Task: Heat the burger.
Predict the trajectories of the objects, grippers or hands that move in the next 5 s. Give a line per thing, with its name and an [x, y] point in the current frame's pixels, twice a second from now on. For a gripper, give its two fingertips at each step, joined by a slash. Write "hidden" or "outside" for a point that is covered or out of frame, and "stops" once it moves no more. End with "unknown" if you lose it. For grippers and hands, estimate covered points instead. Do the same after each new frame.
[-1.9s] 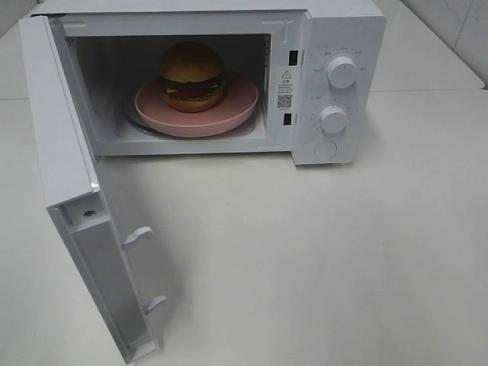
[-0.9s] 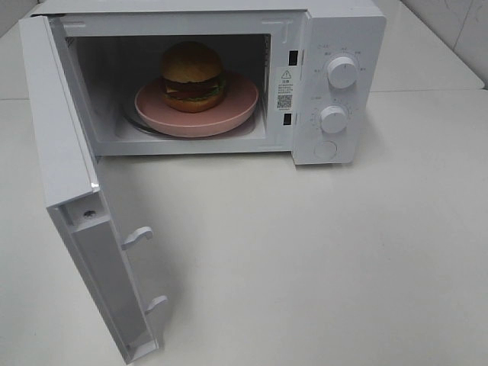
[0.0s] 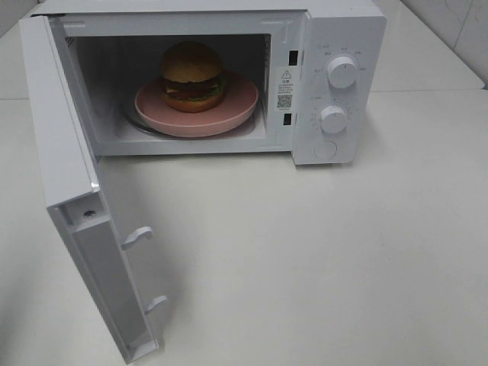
white microwave door: [87, 191] [87, 191] [116, 166] [146, 142] [175, 118] [175, 98] [174, 92] stops
left gripper: outside outside outside outside [113, 116]/[114, 122] [164, 110]/[165, 116] [233, 95]/[234, 101] [257, 99]/[259, 105] [163, 73]/[165, 79] [39, 39]/[41, 44] outside

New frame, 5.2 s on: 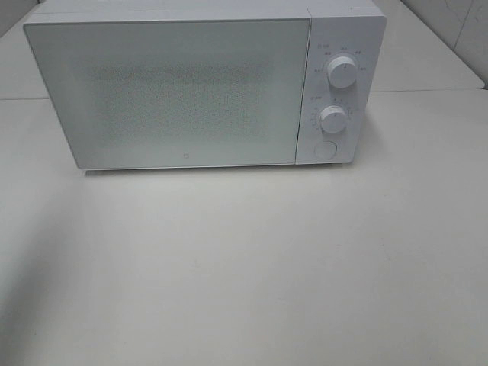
right gripper: outside outside outside outside outside outside outside outside [403, 67]/[435, 59] [326, 104]/[358, 103] [318, 113]/[355, 112]

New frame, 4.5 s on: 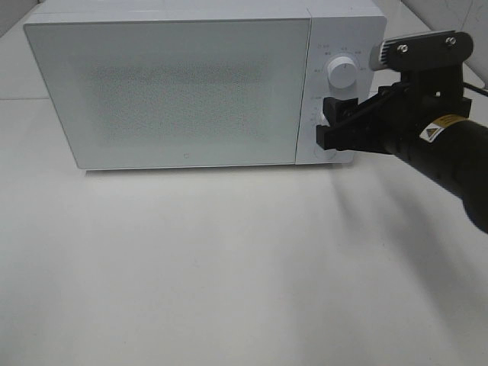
right gripper: [326, 104]/[358, 103] [318, 113]/[355, 112] [310, 121]/[351, 120] [310, 113]/[353, 113] [310, 118]/[352, 118] [314, 119]/[347, 120] [317, 118]/[346, 121] [318, 116]/[346, 123] [324, 110]/[341, 130] [331, 107]/[334, 133] [315, 108]/[324, 136]

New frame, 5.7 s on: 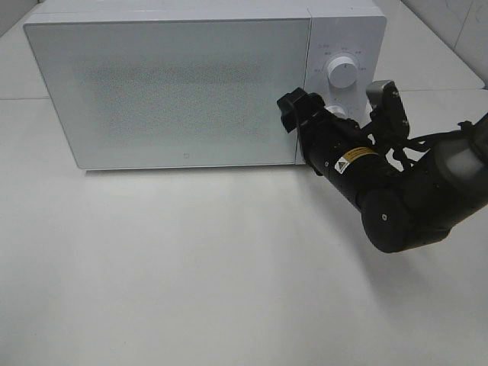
right gripper: [285, 113]/[307, 142] [255, 122]/[299, 122] [264, 156]/[294, 145] [363, 152]/[409, 152] [423, 149]/[477, 156] outside outside outside outside outside outside

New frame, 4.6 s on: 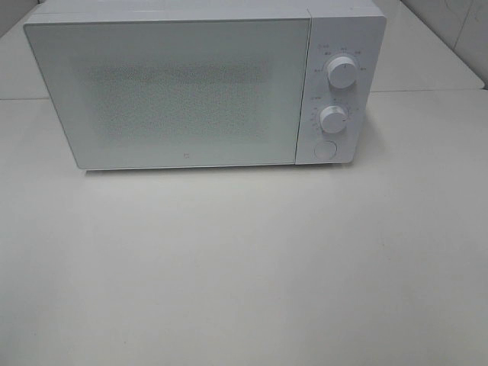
right gripper: outside outside outside outside outside [377, 130]/[382, 130] [358, 135]/[362, 136] [338, 144]/[341, 148] [329, 142]/[332, 146] [332, 146]/[334, 151] [320, 151]/[323, 155]

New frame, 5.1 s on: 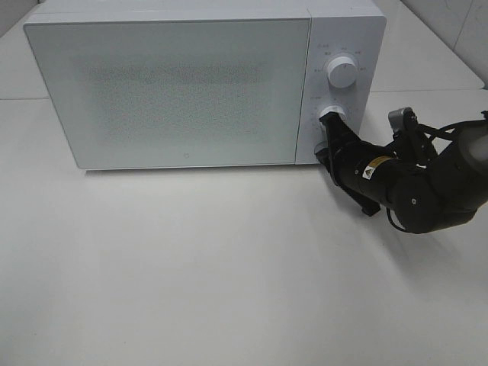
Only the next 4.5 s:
white microwave door: [174, 92] [174, 92] [165, 119] [151, 146] [111, 177] [105, 181] stops
right gripper: [317, 152]/[319, 156] [316, 149]/[319, 154] [316, 149]/[319, 153] [320, 148]/[323, 153] [340, 148]/[342, 153] [315, 138]/[319, 140] [309, 139]/[313, 139] [320, 163]/[323, 161] [362, 160]/[365, 158] [361, 151]/[365, 148]

